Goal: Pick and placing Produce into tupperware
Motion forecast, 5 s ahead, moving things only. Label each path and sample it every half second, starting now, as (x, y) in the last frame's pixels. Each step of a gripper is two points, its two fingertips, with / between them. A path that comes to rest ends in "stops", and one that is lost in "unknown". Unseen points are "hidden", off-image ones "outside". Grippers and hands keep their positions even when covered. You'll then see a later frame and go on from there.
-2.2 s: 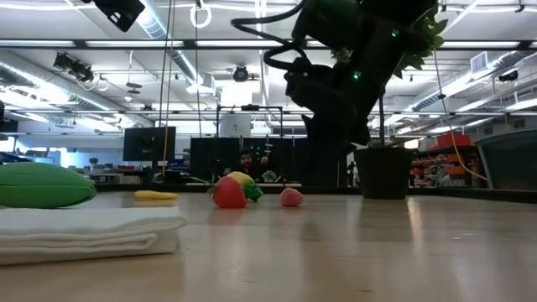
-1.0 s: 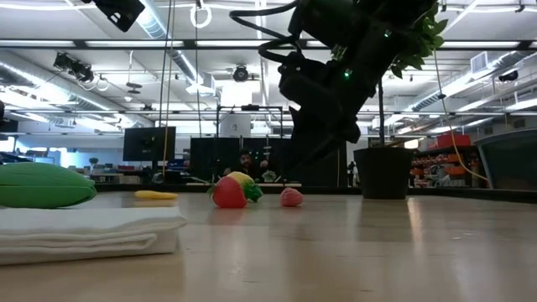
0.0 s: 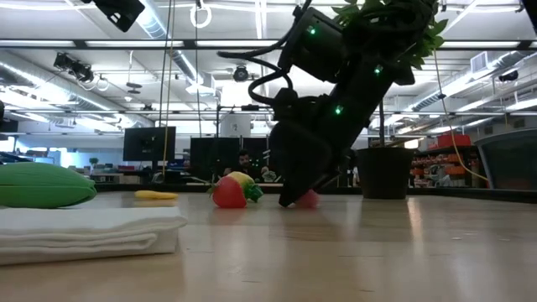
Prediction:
small pink toy fruit: (306, 199) (330, 198) (333, 199) (336, 178) (453, 29) hidden hidden hidden hidden hidden hidden
robot's left gripper: (143, 8)/(142, 7) (143, 8)/(142, 7) (143, 9)/(141, 7) (143, 9)/(141, 7) (142, 8)/(142, 7) (142, 9)/(141, 8) (143, 10)/(141, 7) (142, 9)/(141, 8) (147, 24)/(145, 22) (180, 97)/(174, 96) (200, 148)/(193, 147)
robot's right gripper: (285, 212)/(296, 208) (314, 209)/(321, 207) (314, 208)/(321, 205) (316, 183)/(317, 182) (418, 39)/(418, 43) outside outside (399, 39)/(406, 57) (316, 71)/(325, 80) (308, 89)/(317, 97) (303, 97)/(315, 104)

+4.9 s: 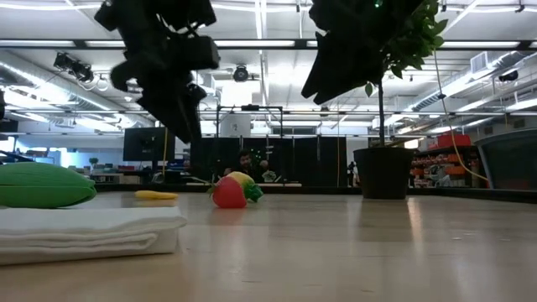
green plush vegetable: (40, 185) (40, 185) (40, 185) (40, 185) (40, 185) (40, 185) (42, 185) (44, 185) (93, 182) (227, 53) hidden
potted plant: (385, 97) (385, 97) (385, 97) (385, 97) (385, 97) (385, 97) (385, 97) (385, 97) (385, 97) (397, 97) (402, 96)
robot's left gripper: (199, 141)/(190, 141) (164, 156)/(163, 146) (87, 162)/(83, 151) (55, 161)/(41, 154) (52, 161)/(37, 155) (52, 166)/(35, 163) (43, 195)/(21, 204) (45, 204)/(25, 211) (91, 200)/(82, 205) (267, 72)/(269, 46) (366, 15)/outside
robot's right gripper: (304, 96)/(315, 103) (304, 104)/(312, 106) (306, 108)/(314, 109) (306, 108)/(314, 109) (306, 108)/(314, 110) (306, 108)/(314, 110) (306, 108)/(314, 110) (306, 108)/(314, 110) (314, 67)/(323, 72) outside/(361, 5) outside/(375, 8)

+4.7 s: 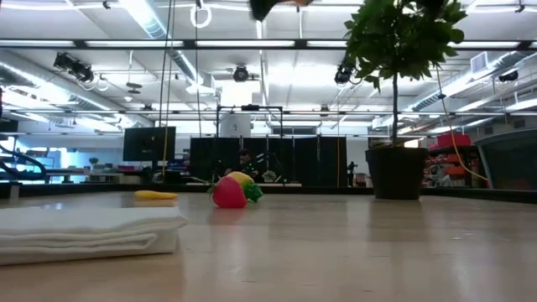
robot's left gripper: (320, 1)/outside outside outside outside outside outside outside outside outside outside outside
robot's right gripper: outside outside/(390, 3) outside/(390, 9) outside/(389, 7) outside/(382, 11) stops

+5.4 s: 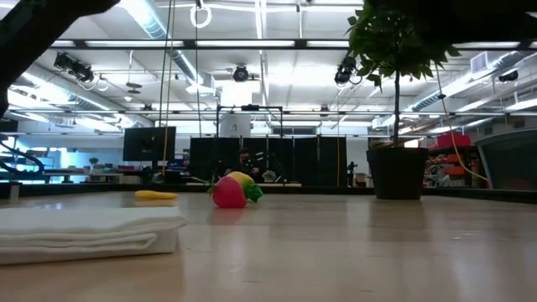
white plastic bin: hidden hidden hidden hidden hidden hidden hidden (516, 165) (457, 168) (410, 170) (410, 170)
robot's left gripper: outside outside outside outside outside outside outside outside outside (219, 5)/(220, 2) (205, 17)/(207, 14)
robot's right gripper: outside/(378, 10) outside outside/(385, 14) (474, 51)/(473, 53) outside outside outside (493, 205)/(493, 205) (366, 192)/(366, 192) (339, 182)/(340, 182) (350, 62)/(349, 71)

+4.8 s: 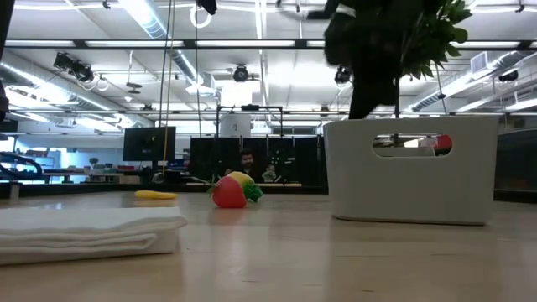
plush pineapple: (242, 187) (242, 187) (242, 187) (242, 187) (244, 187) (245, 187) (243, 186) (243, 152) (335, 72) (409, 146) hidden
robot's left gripper: (213, 12)/(215, 9) (203, 24)/(206, 21) (199, 21)/(202, 19) stops
robot's right gripper: (352, 125)/(353, 128) (322, 34)/(318, 51) (256, 122)/(264, 131) (236, 151)/(248, 155) (236, 169)/(249, 171) (235, 181)/(247, 180) (229, 197)/(241, 194) (233, 161)/(242, 162) (325, 79)/(330, 90) (405, 164)/(411, 164) (380, 165)/(388, 166)

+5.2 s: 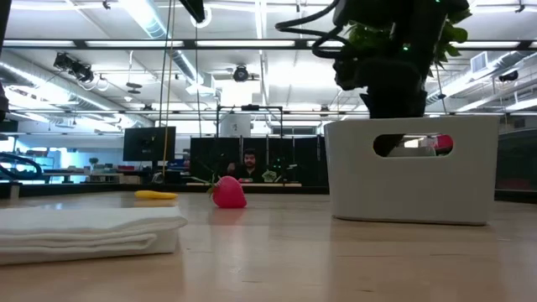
slim yellow toy vegetable: (156, 195) (156, 195) (156, 195) (156, 195) (156, 195) (156, 195) (156, 195) (156, 195) (158, 195) (181, 174) (267, 91)
robot's left gripper: (199, 20)/(201, 18) (198, 21)/(204, 17) (173, 52)/(175, 49) (134, 133)/(136, 135) (142, 177)/(146, 177) (145, 181)/(148, 180) (146, 181)/(148, 180) (146, 185)/(150, 185) (144, 198)/(147, 200) (154, 196)/(155, 196) (275, 76)/(276, 76)
robot's right gripper: (372, 159)/(379, 160) (316, 96)/(324, 104) (328, 109)/(335, 111) (330, 109)/(335, 110) (328, 109)/(334, 110) (327, 108)/(334, 110) (327, 108)/(334, 110) (327, 108)/(335, 110) (327, 108)/(335, 110) (318, 90)/(327, 92) (343, 22)/(357, 26)

